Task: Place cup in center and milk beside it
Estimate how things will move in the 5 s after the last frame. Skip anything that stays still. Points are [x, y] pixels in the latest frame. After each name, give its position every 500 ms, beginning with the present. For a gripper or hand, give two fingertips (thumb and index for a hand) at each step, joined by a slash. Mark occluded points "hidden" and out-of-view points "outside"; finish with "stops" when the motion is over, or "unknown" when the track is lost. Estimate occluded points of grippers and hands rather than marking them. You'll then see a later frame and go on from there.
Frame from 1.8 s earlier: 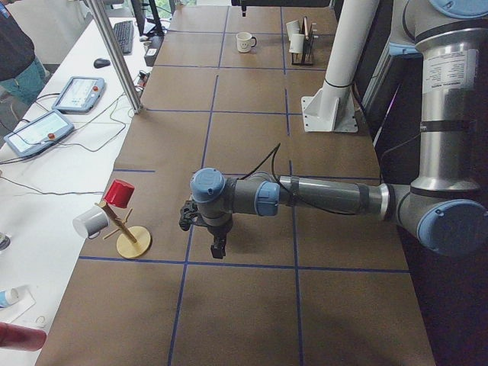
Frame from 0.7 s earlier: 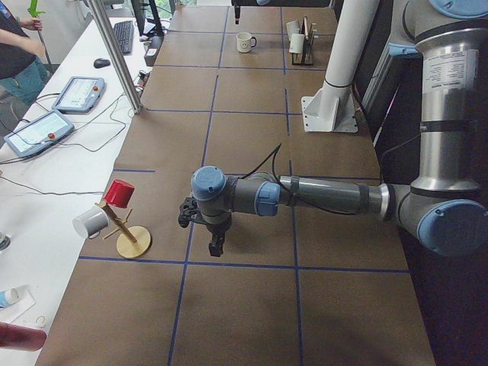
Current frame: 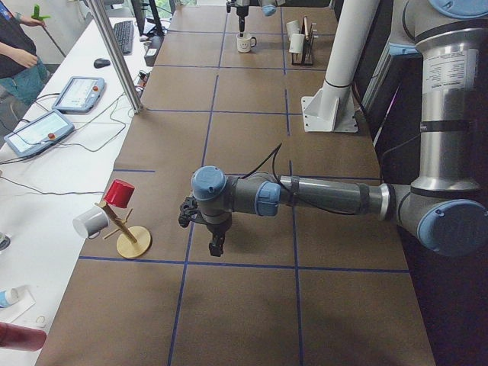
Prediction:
white mug with black handle: [246, 43] [238, 45] [231, 48] [224, 50] [223, 68] [222, 86] [222, 98] stops
hand on the left: [37, 58]/[35, 64] [35, 63]/[33, 69] [34, 68]/[32, 74] [33, 73]/[30, 79] [33, 73]/[30, 79] [33, 73]/[30, 79] [34, 73]/[30, 79] [34, 72]/[31, 78] [35, 67]/[33, 73] [35, 62]/[34, 68] [35, 61]/[35, 66]
robot's left gripper: [220, 252]/[227, 227] [221, 253]/[227, 228] [221, 253]/[227, 228] [221, 252]/[227, 227] [220, 252]/[227, 227] [220, 252]/[227, 226] [220, 252]/[227, 227] [220, 252]/[227, 227] [219, 251]/[226, 226] [207, 241]/[217, 217] [197, 228]/[207, 204]
robot's right gripper: [241, 39]/[240, 33] [244, 43]/[243, 38] [240, 43]/[240, 42] [224, 49]/[224, 48] [220, 71]/[220, 71] [218, 87]/[219, 87] [224, 95]/[224, 95] [223, 97]/[225, 94] [212, 81]/[218, 72] [208, 44]/[212, 37] [218, 18]/[217, 11]

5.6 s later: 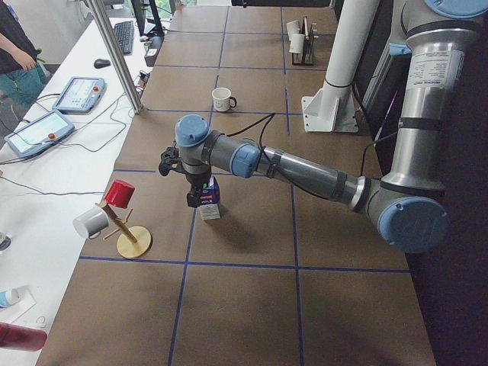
blue and white milk carton: [207, 199] [207, 199] [207, 199] [203, 190] [199, 182] [197, 153] [208, 119] [215, 112] [221, 105] stops
hand on the left: [34, 62]/[34, 68] [30, 66]/[28, 72] [26, 70]/[23, 76] [23, 72]/[21, 77] [21, 74]/[18, 79] [14, 80]/[10, 84] outside outside [18, 102]/[14, 108] outside outside
robot's left gripper: [197, 205]/[205, 182] [201, 196]/[205, 174] [203, 193]/[204, 172] [203, 198]/[205, 179] [200, 187]/[202, 179] [190, 146]/[192, 139] [208, 107]/[208, 100] [220, 94]/[220, 89] [221, 97]/[221, 91] [220, 96]/[220, 84] [207, 105]/[211, 91]

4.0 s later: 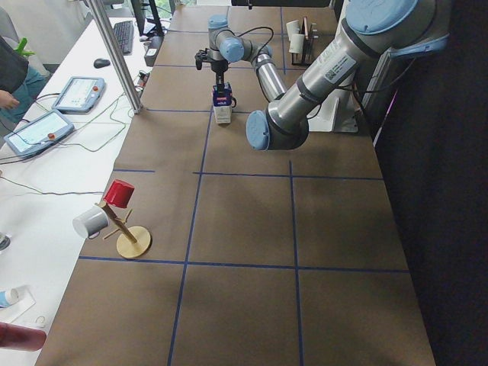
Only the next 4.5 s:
robot's left gripper: [221, 97]/[221, 91] [219, 96]/[220, 84] [205, 108]/[210, 94] [188, 166]/[200, 148] [210, 236]/[220, 212] [229, 265]/[236, 239] [235, 273]/[242, 246] stops

